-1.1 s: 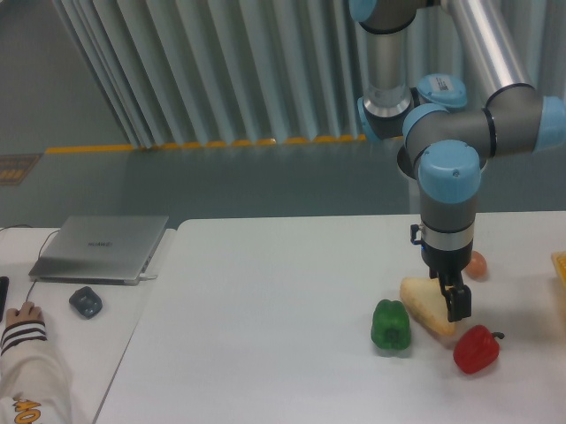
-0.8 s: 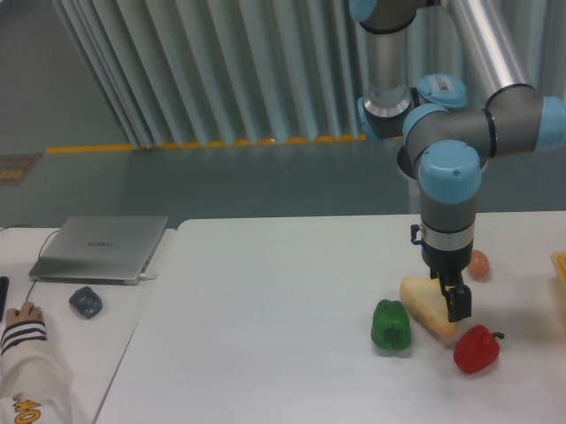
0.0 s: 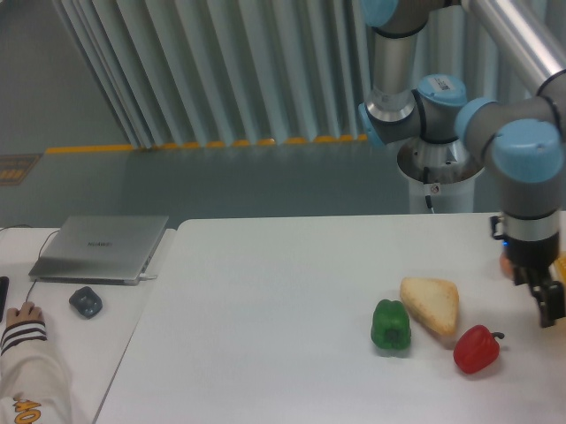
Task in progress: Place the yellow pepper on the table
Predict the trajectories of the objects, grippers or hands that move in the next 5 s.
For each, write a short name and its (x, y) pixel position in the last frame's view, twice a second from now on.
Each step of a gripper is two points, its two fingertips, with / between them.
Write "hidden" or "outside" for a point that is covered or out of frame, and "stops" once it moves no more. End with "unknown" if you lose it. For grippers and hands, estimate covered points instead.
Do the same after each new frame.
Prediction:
yellow bell pepper: hidden hidden hidden hidden hidden hidden hidden hidden hidden (555, 298) (535, 301)
brown egg: (511, 264) (523, 266) (522, 265) (516, 262) (500, 260) (486, 258) (494, 261) stops
gripper: (546, 325)/(520, 286) outside outside outside outside outside outside outside outside outside/(558, 288) (543, 310)/(531, 292)

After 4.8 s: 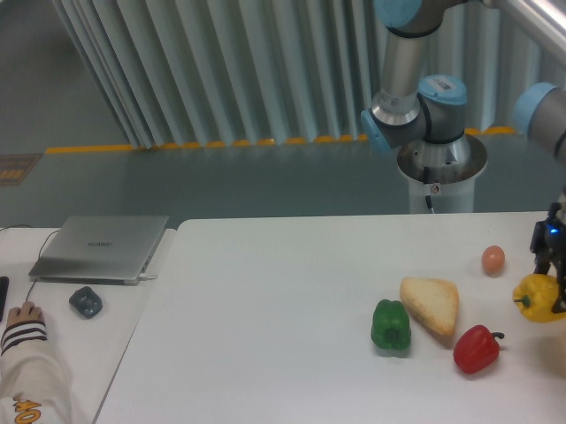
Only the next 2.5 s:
yellow bell pepper: (540, 298) (525, 306) (518, 312) stops
gripper: (549, 305)/(537, 287) (529, 317)/(518, 299) (534, 326)/(511, 286) (537, 327)/(512, 289) (542, 330)/(516, 292) outside

